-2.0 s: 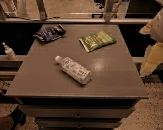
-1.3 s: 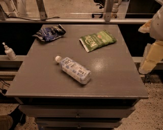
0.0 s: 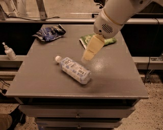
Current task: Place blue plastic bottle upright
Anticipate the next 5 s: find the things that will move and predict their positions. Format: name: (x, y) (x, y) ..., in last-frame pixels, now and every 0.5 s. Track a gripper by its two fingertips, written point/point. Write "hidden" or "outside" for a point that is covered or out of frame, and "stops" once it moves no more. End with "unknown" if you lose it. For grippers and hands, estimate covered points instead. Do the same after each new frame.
clear plastic bottle with blue-and-white label: (74, 70) (74, 70) (74, 70) (74, 70) (74, 70) (74, 70) (74, 70) (76, 68) (75, 60) (71, 52) (65, 46)
robot gripper with yellow fingers: (84, 62)/(96, 29) (81, 63)/(93, 30) (73, 66)/(86, 35) (64, 69)/(79, 42) (60, 74)/(76, 48) (57, 77)/(75, 52) (57, 76)/(74, 52) (62, 71)/(72, 57) (63, 62)/(71, 52) (60, 54)/(68, 43) (53, 47)/(62, 36)

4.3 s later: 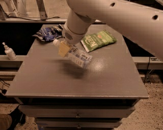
clear plastic bottle with blue-and-white label: (73, 54) (67, 48) (61, 42) (57, 38) (56, 38) (54, 36) (52, 38) (52, 42) (53, 44) (54, 44) (54, 45)
robot gripper with yellow fingers: (62, 56)/(70, 45) (55, 49)/(64, 38) (49, 42)/(58, 31) (44, 38)/(54, 27) (43, 38)/(54, 26) (41, 34)/(53, 24) (40, 36)/(53, 26) (41, 39)/(54, 29) (43, 40)/(56, 31) (43, 41)/(57, 32) (44, 42)/(58, 34)

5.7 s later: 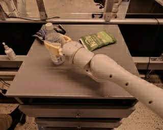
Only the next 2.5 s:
robot gripper with yellow fingers: (44, 42)/(59, 34) (43, 46)/(62, 35) (39, 56)/(71, 37) (49, 61)/(77, 39) (58, 65)/(83, 42) (64, 68)/(87, 44)

